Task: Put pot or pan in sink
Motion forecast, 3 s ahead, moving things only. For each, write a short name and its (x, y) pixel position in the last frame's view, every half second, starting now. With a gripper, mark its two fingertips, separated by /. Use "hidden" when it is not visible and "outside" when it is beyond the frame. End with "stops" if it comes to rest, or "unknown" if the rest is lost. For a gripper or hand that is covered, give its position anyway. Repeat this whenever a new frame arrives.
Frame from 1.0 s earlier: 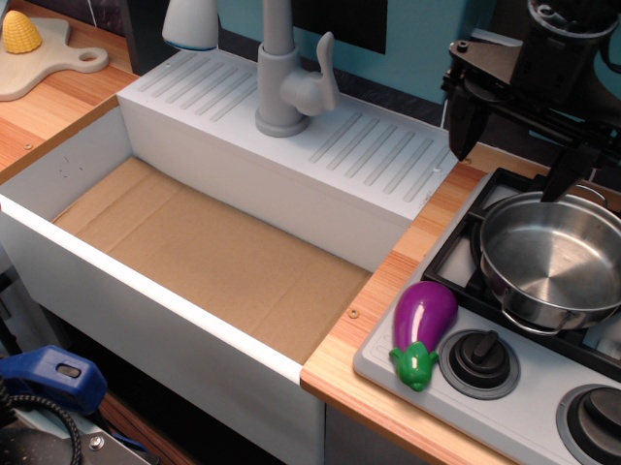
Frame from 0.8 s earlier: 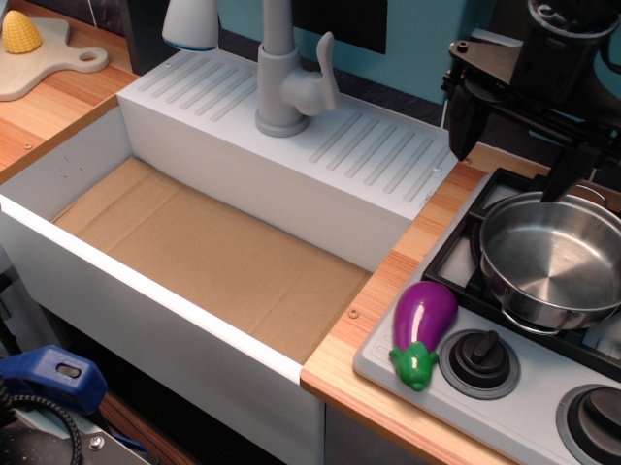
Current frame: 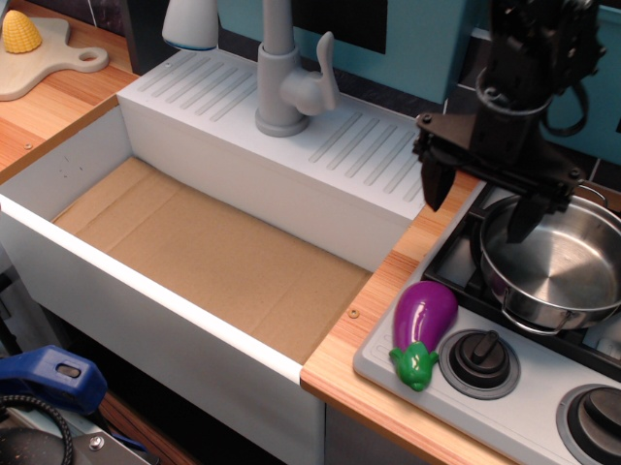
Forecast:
stainless steel pot: (551, 261) (550, 260) (524, 249) (416, 242) (308, 235) (281, 273) (291, 277)
black robot gripper: (434, 209)/(513, 241) (454, 237)/(492, 254) (445, 222)/(462, 230) (342, 213)/(357, 222) (239, 203)/(252, 214) (216, 245)/(229, 255) (241, 255)/(253, 264)

